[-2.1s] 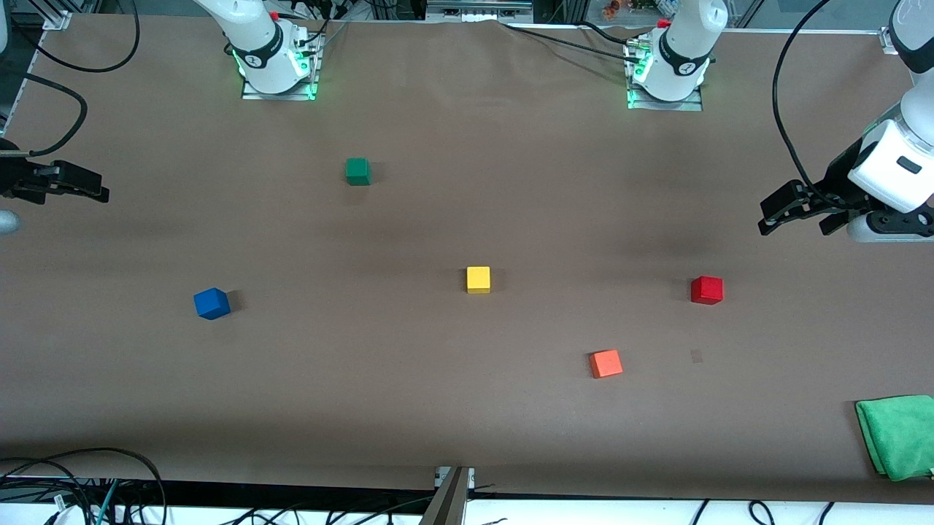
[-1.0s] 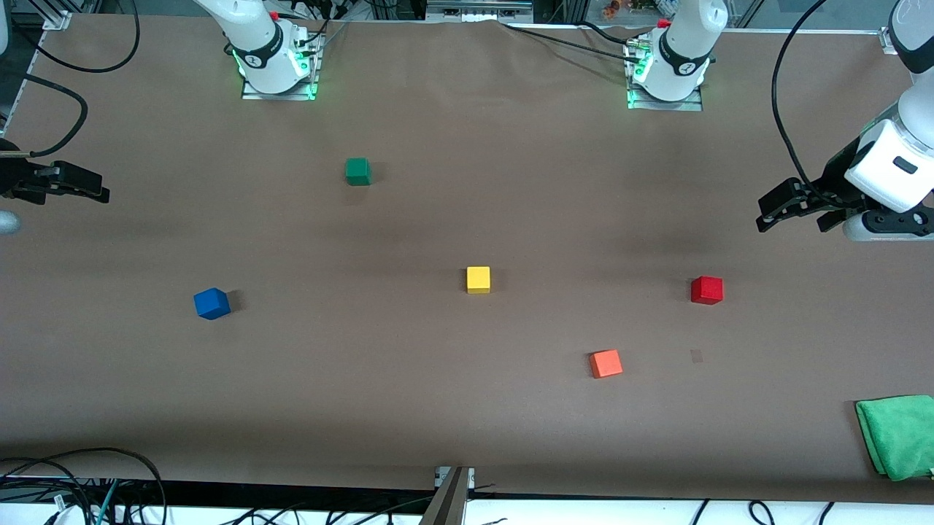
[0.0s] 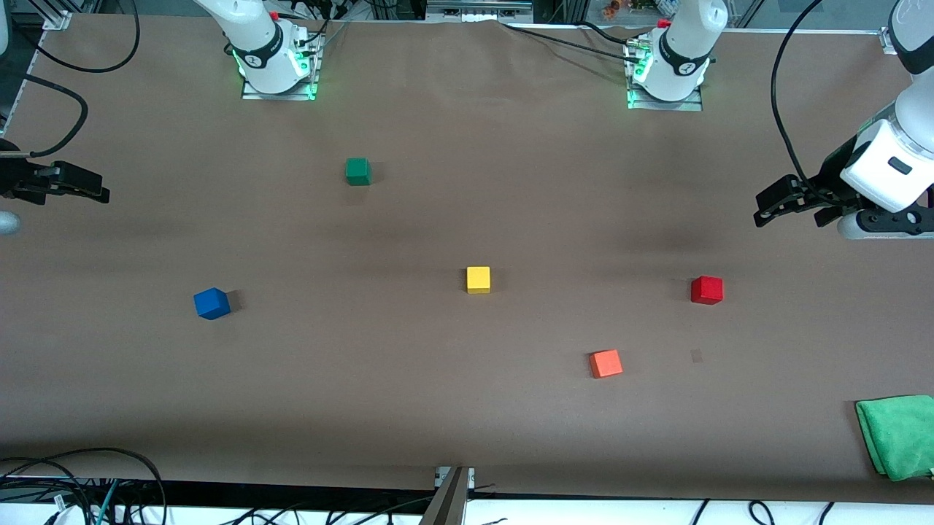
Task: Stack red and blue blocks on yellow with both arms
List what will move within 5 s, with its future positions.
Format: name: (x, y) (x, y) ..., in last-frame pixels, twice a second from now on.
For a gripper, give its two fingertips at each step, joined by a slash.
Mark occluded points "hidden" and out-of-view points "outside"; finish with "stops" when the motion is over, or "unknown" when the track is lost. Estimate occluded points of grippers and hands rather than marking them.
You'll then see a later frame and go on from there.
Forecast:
robot's left gripper: (757, 221)/(813, 221) (758, 220)/(814, 222) (761, 218)/(818, 224) (752, 216)/(806, 222) (748, 247)/(796, 254) (727, 288)/(772, 296) (708, 309)/(750, 315) (704, 282)/(745, 288) (687, 294)/(726, 300) (695, 295)/(733, 301) (697, 295)/(735, 301)
robot's right gripper: (46, 199)/(105, 197) (46, 199)/(105, 197) (46, 199)/(105, 197) (46, 199)/(105, 197) (46, 199)/(105, 198) (46, 199)/(104, 198) (48, 203)/(106, 202) (49, 206)/(107, 205) (53, 211)/(110, 210) (55, 215)/(112, 214) (64, 220)/(120, 219)

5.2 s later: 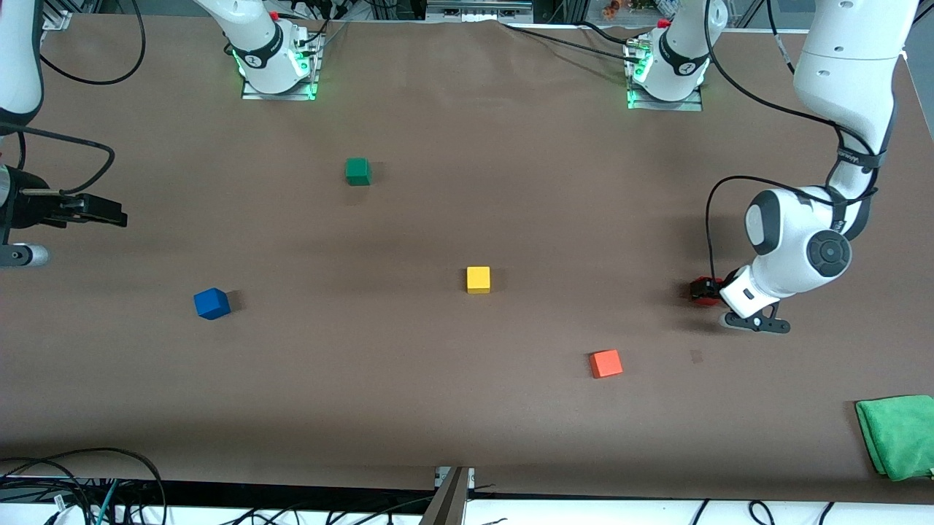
red block: (708, 290) (708, 290) (708, 290) (708, 290) (708, 290) (708, 290) (709, 292) (696, 288) (638, 272) (591, 261) hidden
robot's left gripper: (694, 297)/(732, 303) (687, 298)/(724, 303) (689, 298)/(727, 303) (689, 294)/(727, 299) (688, 288)/(725, 293) (689, 288)/(726, 292) (697, 290)/(719, 293) (700, 286)/(723, 287) (621, 271)/(645, 268) (556, 258)/(579, 251) (507, 268)/(529, 259)
robot's right gripper: (67, 222)/(122, 221) (69, 241)/(122, 241) (74, 258)/(127, 258) (104, 285)/(153, 284) (140, 301)/(185, 298) (157, 311)/(200, 300) (165, 310)/(205, 295) (175, 310)/(213, 294) (181, 311)/(218, 295) (189, 310)/(222, 296) (193, 309)/(221, 298)

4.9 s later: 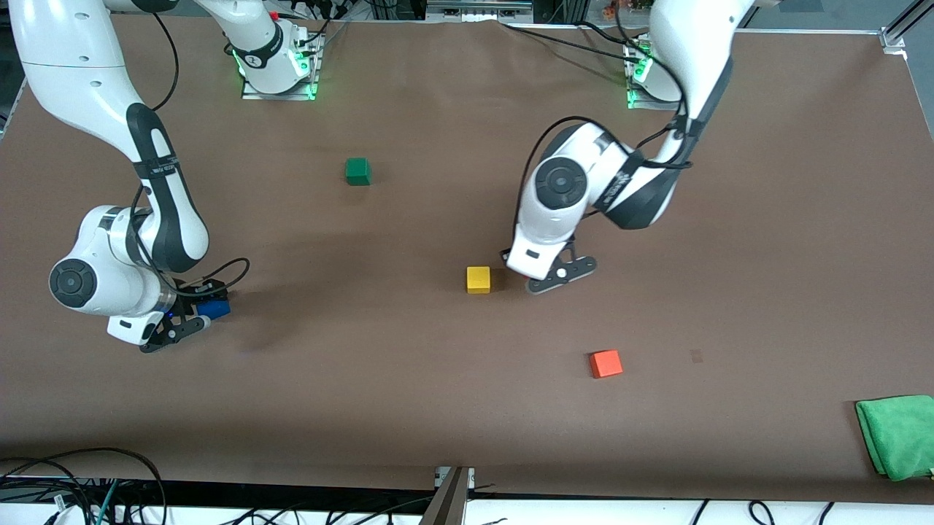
blue block: (212, 303) (212, 303) (213, 306) (210, 311) (206, 316) (202, 321) (197, 324) (194, 322) (198, 320) (214, 319) (250, 315)
robot's left gripper: (520, 265)/(542, 256) (486, 273)/(509, 263) (483, 276)/(505, 266) (476, 277)/(497, 266) (476, 280)/(495, 268) (470, 280)/(489, 267) (470, 279)/(489, 266) (470, 281)/(491, 267) (462, 286)/(495, 263) (467, 264)/(504, 240) (618, 248)/(670, 243)
robot's right gripper: (191, 310)/(222, 297) (196, 308)/(219, 299) (198, 309)/(219, 299) (198, 313)/(219, 304) (190, 322)/(212, 314) (186, 324)/(209, 317) (181, 324)/(205, 317) (179, 324)/(203, 317) (181, 321)/(205, 314) (196, 318)/(221, 313) (228, 316)/(254, 313)

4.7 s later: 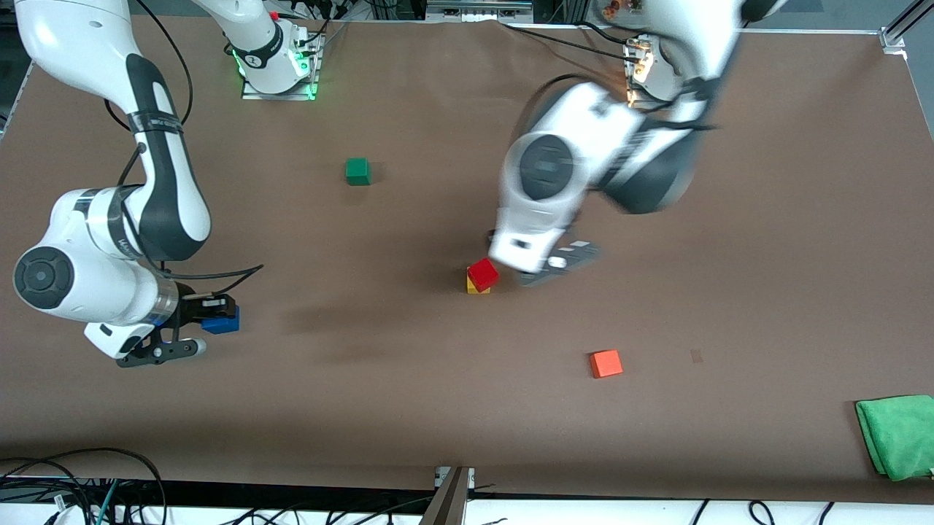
blue block: (220, 319) (273, 312) (344, 299) (413, 285) (460, 271) (471, 270) (480, 268) stops
robot's left gripper: (510, 245)/(554, 227) (670, 255)/(723, 256) (734, 258)/(786, 264) (762, 275)/(812, 283) (779, 271)/(828, 276) (787, 234)/(839, 239) (802, 200)/(857, 206) (746, 193)/(800, 196) (756, 188)/(812, 191) (776, 188)/(836, 195) (776, 218)/(836, 224)
robot's right gripper: (204, 318)/(230, 314) (256, 312)/(282, 310) (336, 294)/(361, 295) (399, 285)/(425, 285) (441, 275)/(466, 274) (460, 267)/(485, 265) (465, 267)/(490, 265) (469, 265)/(493, 263) (465, 267)/(492, 266) (457, 267)/(500, 265) (427, 266)/(473, 263)

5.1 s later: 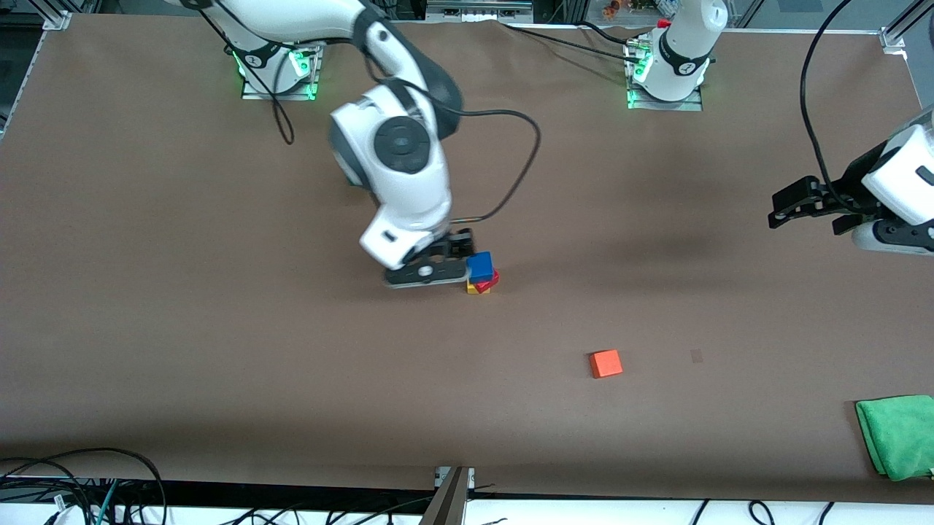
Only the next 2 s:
robot's left gripper: (772, 222)/(831, 228) (781, 224)/(840, 229) (799, 222)/(859, 227) (778, 222)/(837, 227) (771, 220)/(830, 223)
robot's right gripper: (411, 267)/(459, 263) (274, 282)/(328, 276) (136, 270)/(194, 266) (94, 208)/(154, 207) (69, 176)/(130, 177)

